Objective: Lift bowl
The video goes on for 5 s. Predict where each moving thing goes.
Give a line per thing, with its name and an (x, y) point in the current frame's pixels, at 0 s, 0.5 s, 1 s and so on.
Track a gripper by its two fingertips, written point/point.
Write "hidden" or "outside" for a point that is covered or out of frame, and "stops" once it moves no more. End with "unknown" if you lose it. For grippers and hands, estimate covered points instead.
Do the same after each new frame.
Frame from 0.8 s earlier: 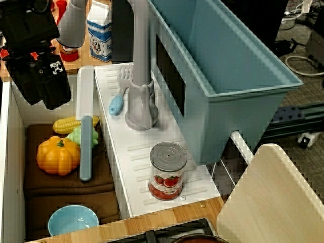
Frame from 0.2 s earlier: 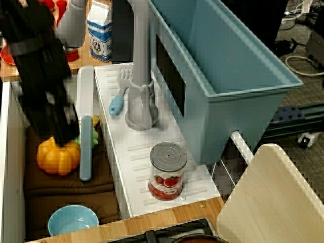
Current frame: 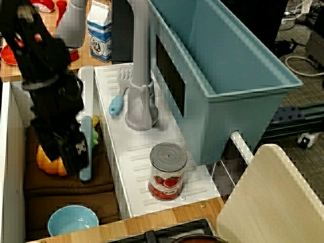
light blue bowl: (73, 224) (73, 224) (73, 224) (73, 224) (73, 224) (73, 224) (73, 224) (74, 224) (75, 223) (80, 216) (58, 202)
black robot gripper: (78, 170)/(56, 157) (80, 188)/(62, 171) (61, 204)/(49, 186) (48, 211)/(36, 192) (57, 214)/(43, 194) (69, 221)/(54, 204) (74, 228)/(59, 210) (75, 228)/(61, 212) (72, 222)/(66, 215) (71, 215)/(67, 211) (50, 201)/(45, 196)

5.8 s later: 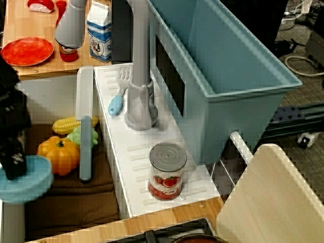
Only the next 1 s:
light blue bowl: (22, 179) (27, 150) (29, 133)
black robot gripper: (17, 177)/(11, 173) (19, 147)/(13, 143) (20, 128)/(14, 125)

